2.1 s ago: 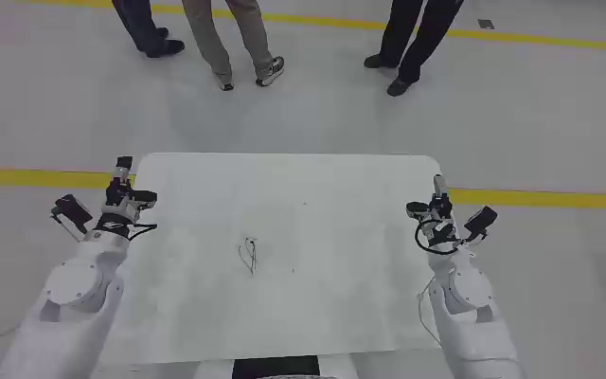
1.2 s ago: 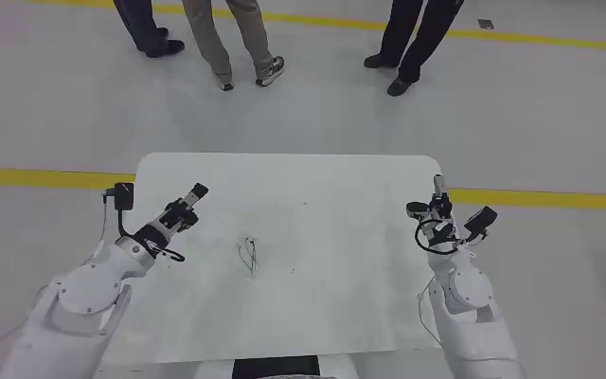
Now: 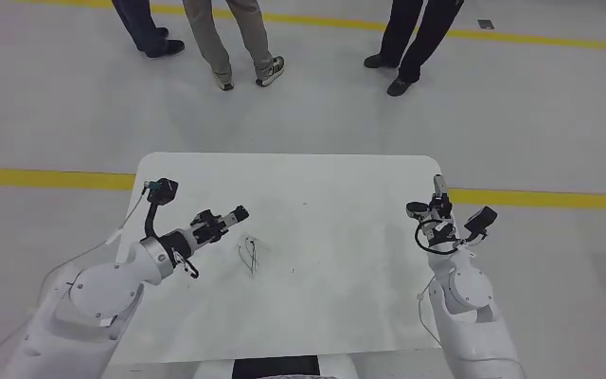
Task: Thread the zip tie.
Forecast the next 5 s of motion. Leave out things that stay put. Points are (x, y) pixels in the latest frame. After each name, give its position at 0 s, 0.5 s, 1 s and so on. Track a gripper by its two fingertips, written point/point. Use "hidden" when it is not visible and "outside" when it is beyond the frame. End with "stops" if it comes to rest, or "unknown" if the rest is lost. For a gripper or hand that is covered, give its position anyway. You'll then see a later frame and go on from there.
left gripper: (245, 210)/(225, 230) (257, 240)/(238, 249) (261, 249)/(243, 254) (267, 254)/(250, 256) (268, 257)/(251, 258) (274, 258)/(258, 260) (271, 258)/(255, 260) (268, 257)/(252, 259) (270, 256)/(254, 258) (259, 256)/(243, 258) (259, 257)/(243, 258)

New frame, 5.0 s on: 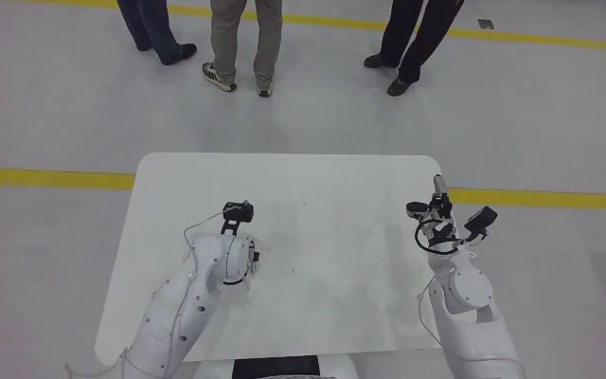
black zip tie: (251, 255) (251, 255) (251, 255) (251, 255) (251, 256) (248, 257) (245, 259) (242, 262) (244, 265) (234, 254) (227, 248)
left gripper: (259, 257)/(243, 258) (260, 256)/(245, 257) (261, 255)/(247, 256) (262, 254)/(249, 256) (261, 254)/(250, 255) (254, 254)/(247, 255) (247, 255)/(244, 255) (243, 258)/(241, 259) (247, 261)/(244, 262) (235, 250)/(234, 251) (227, 244)/(228, 245)

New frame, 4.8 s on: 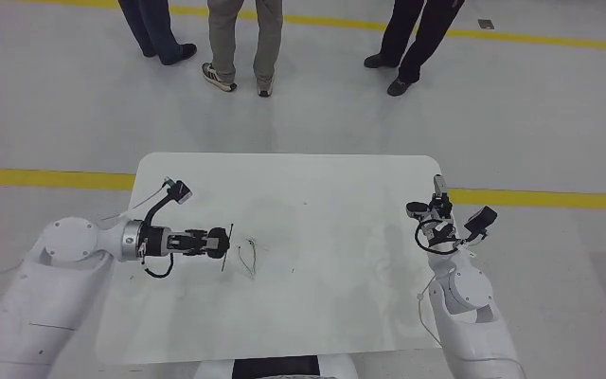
black zip tie: (227, 247) (226, 249) (226, 249) (226, 249) (226, 249) (234, 257) (240, 263) stops
left gripper: (227, 244)/(228, 244) (226, 245)/(227, 245) (226, 245)/(227, 245) (226, 245)/(227, 245) (226, 245)/(227, 245) (233, 252)/(234, 253) (240, 259)/(241, 260) stops
right gripper: (437, 176)/(409, 208) (425, 167)/(400, 200) (315, 189)/(320, 213) (301, 195)/(307, 218) (249, 224)/(263, 230) (252, 223)/(262, 236) (248, 228)/(256, 240) (245, 230)/(251, 243) (242, 236)/(244, 243) (243, 238)/(244, 242) (246, 236)/(247, 238)

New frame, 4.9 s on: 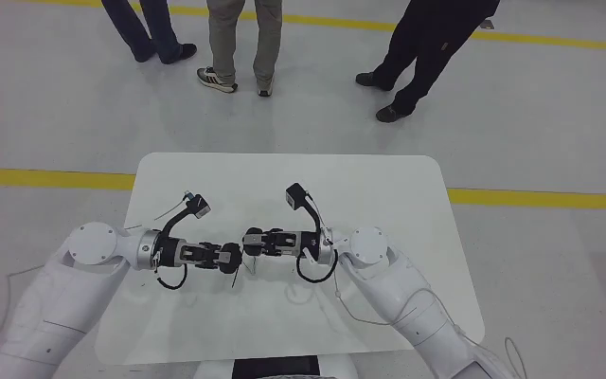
black zip tie: (240, 263) (250, 247) (249, 232) (248, 222) (248, 218) stops
left gripper: (240, 259)/(241, 260) (233, 244)/(236, 253) (234, 227)/(241, 244) (239, 217)/(247, 237) (243, 211)/(252, 232) (246, 206)/(255, 227) (250, 204)/(257, 224) (255, 206)/(259, 220) stops
right gripper: (243, 239)/(244, 241) (257, 226)/(257, 228) (261, 212)/(260, 215) (262, 203)/(261, 208) (265, 200)/(263, 205) stops

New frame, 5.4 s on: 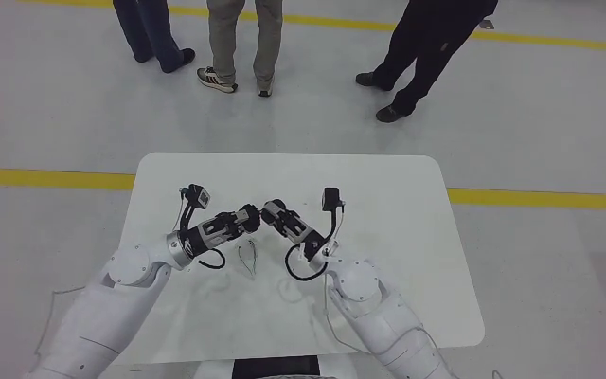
black zip tie: (246, 217) (245, 218) (244, 219) (242, 224) (239, 232) (228, 243) (219, 252) stops
left gripper: (257, 211)/(259, 217) (257, 212)/(259, 216) (257, 214)/(258, 217) (253, 221)/(254, 223) (247, 229)/(249, 232) (236, 240)/(238, 242) (227, 249)/(229, 251) stops
right gripper: (265, 204)/(262, 208) (264, 204)/(262, 209) (263, 205)/(261, 210) (266, 205)/(264, 219) (269, 206)/(266, 229) (259, 222)/(258, 244) (250, 237)/(250, 256) (241, 245)/(241, 258) (238, 247)/(238, 256) (239, 246)/(239, 253) (239, 245)/(239, 250)

